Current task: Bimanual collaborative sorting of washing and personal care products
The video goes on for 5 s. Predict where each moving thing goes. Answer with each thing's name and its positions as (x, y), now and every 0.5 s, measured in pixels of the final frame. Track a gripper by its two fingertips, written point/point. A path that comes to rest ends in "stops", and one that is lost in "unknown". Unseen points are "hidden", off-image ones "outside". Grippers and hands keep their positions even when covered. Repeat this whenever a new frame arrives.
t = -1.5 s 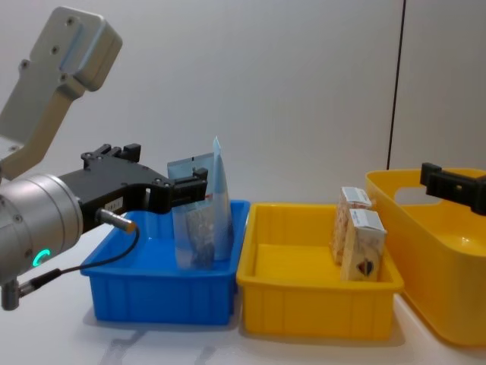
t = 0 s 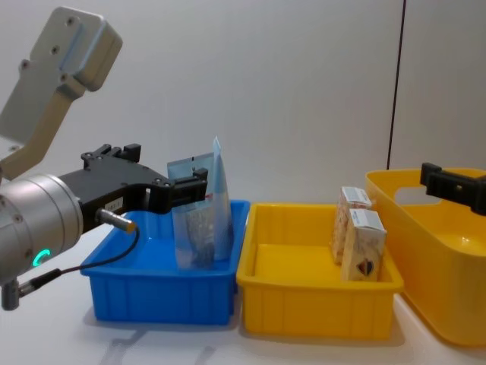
light blue cosmetic tube: (193, 212) (193, 212) (193, 212) (193, 212) (193, 212) (193, 212) (193, 212) (193, 211) (193, 210) (194, 209) (194, 190)
left gripper: (203, 183)/(134, 154) (193, 183)/(128, 160) (184, 182)/(121, 166) (184, 190)/(127, 178) (190, 198)/(138, 190) (204, 202)/(156, 198) (216, 202)/(171, 200) (216, 201)/(179, 200) (213, 199)/(185, 198) (211, 197)/(192, 196) (212, 175)/(195, 174)

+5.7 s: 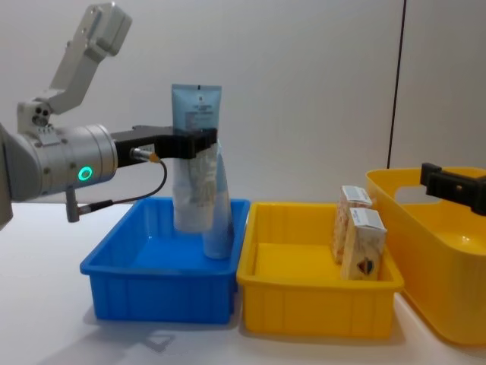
light blue cosmetic tube: (195, 157) (234, 137) (282, 124) (310, 121) (319, 121) (326, 120) (327, 120) (327, 120) (325, 120) (322, 120) (350, 111)
left gripper: (214, 137)/(197, 135) (254, 115)/(237, 114) (303, 99)/(285, 100) (332, 96)/(313, 97) (341, 95)/(321, 96) (348, 94)/(328, 96) (349, 94)/(330, 96) (349, 94)/(330, 96) (349, 94)/(329, 96) (347, 94)/(328, 95) (352, 94)/(324, 94)
right gripper: (426, 176)/(484, 161) (426, 176)/(484, 161) (426, 176)/(484, 161) (415, 172)/(476, 158) (386, 160)/(452, 149) (355, 153)/(424, 142) (317, 160)/(385, 145) (286, 168)/(352, 150) (277, 172)/(338, 153) (284, 168)/(324, 157) (318, 155)/(352, 147)

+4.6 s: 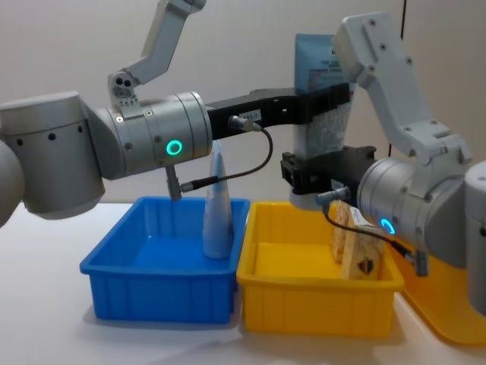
light blue cosmetic tube: (321, 120) (357, 108) (393, 96) (440, 76) (465, 93) (484, 111) (484, 134) (484, 163) (476, 216) (458, 245) (457, 246)
left gripper: (347, 94)/(328, 95) (354, 94)/(323, 94) (360, 95)/(318, 93) (365, 95)/(314, 92) (365, 95)/(314, 92) (365, 95)/(314, 92) (365, 95)/(314, 92) (365, 95)/(314, 92) (365, 95)/(314, 92) (365, 95)/(314, 92) (359, 101)/(308, 96)
right gripper: (286, 167)/(321, 157) (326, 153)/(360, 144) (365, 139)/(399, 131) (414, 122)/(448, 114) outside outside outside (477, 178)/(484, 168) (468, 178)/(484, 164) (464, 162)/(484, 148) (456, 125)/(484, 112)

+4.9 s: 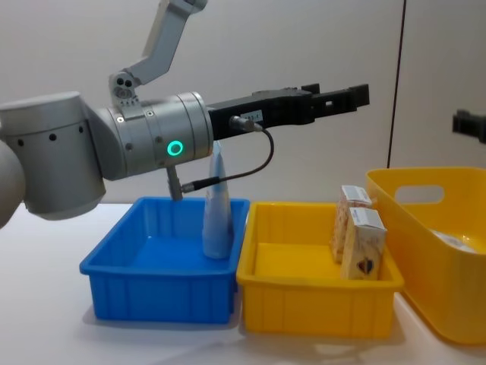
left gripper: (365, 95)/(314, 92) (336, 123)/(284, 114) (303, 148)/(247, 133) (262, 167)/(203, 146) (225, 182)/(161, 155) (203, 183)/(134, 154) stops
right gripper: (457, 122)/(484, 109) (451, 138)/(484, 124) (443, 152)/(484, 138) (434, 166)/(484, 151) (426, 176)/(484, 161) (426, 176)/(484, 161) (421, 178)/(482, 163) (397, 186)/(463, 173) (373, 194)/(443, 183) (355, 204)/(424, 193) (342, 218)/(410, 207)

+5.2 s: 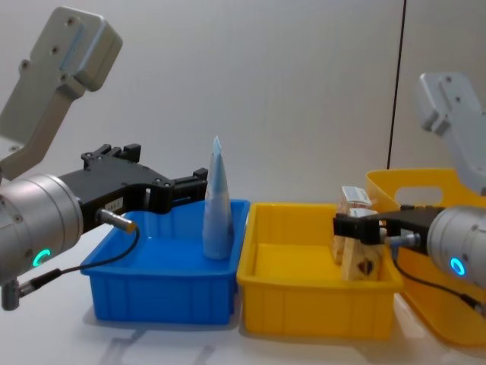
beige soap box with shield logo: (363, 246) (363, 246) (363, 246) (363, 246) (362, 246) (359, 244) (355, 243) (376, 176) (396, 110) (446, 55) hidden
right gripper: (337, 225)/(405, 213) (328, 233)/(395, 222) (323, 236)/(390, 226) (324, 239)/(390, 229) (328, 240)/(387, 231) (336, 239)/(381, 232) (344, 239)/(375, 233) (372, 170)/(401, 164) (399, 101)/(428, 95) (454, 44)/(482, 39) outside

